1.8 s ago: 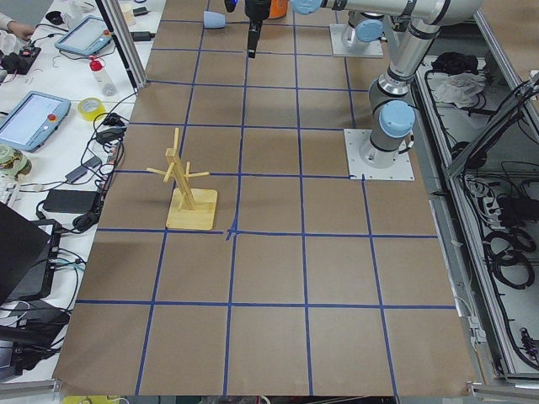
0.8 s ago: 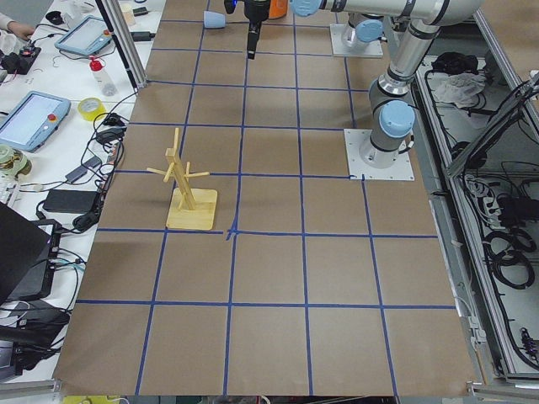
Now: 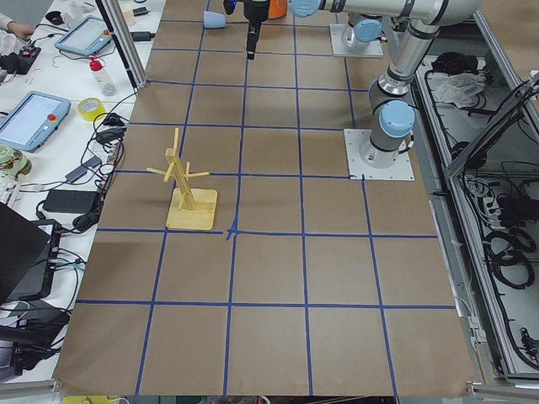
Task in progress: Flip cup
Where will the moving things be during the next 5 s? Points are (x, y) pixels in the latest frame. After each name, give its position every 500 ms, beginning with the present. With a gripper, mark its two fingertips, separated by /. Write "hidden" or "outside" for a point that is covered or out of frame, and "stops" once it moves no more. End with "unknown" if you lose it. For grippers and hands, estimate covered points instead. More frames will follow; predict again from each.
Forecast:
light blue cup: (214, 20) (214, 20) (214, 20) (214, 20) (214, 19) (213, 23) (210, 32) (216, 50) (221, 63) (227, 74) (233, 84)
robot's right gripper: outside outside (223, 13)/(223, 3) (219, 26)/(219, 17) (217, 27)/(217, 19) (218, 28)/(216, 20) (220, 38)/(211, 31) (227, 55)/(213, 52) (233, 66)/(218, 66) (241, 78)/(226, 80) (242, 86)/(227, 87)

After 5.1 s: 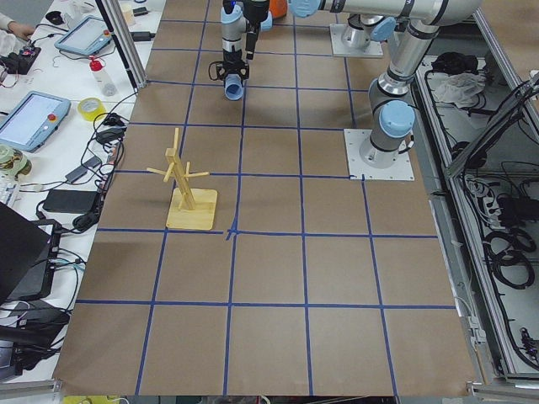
robot's left gripper: (250, 60)/(253, 44) (250, 60)/(253, 44) (250, 60)/(253, 44) (249, 60)/(253, 44) (250, 60)/(253, 44) (242, 62)/(245, 45) (245, 81)/(245, 58) (238, 98)/(237, 76) (236, 99)/(233, 78) (236, 93)/(232, 73) (236, 88)/(231, 70)
robot's right gripper: (242, 87)/(227, 88) (244, 85)/(225, 85) (238, 67)/(218, 65) (239, 24)/(220, 18) outside outside outside stops

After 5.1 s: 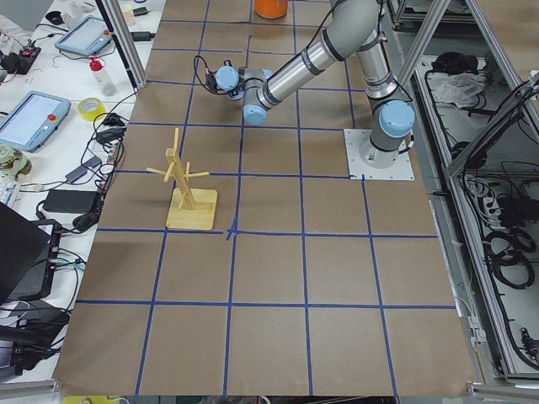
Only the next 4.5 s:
light blue cup: (233, 86) (228, 77) (221, 78) (213, 99) (204, 121) (200, 135) stops
robot's left gripper: (235, 85)/(231, 71) (226, 71)/(226, 70) (216, 67)/(216, 66) (212, 87)/(212, 86) (206, 112)/(206, 111) (203, 128)/(203, 127) (203, 131)/(203, 129) (207, 118)/(211, 107) (230, 79)/(236, 64) (247, 57)/(252, 44)

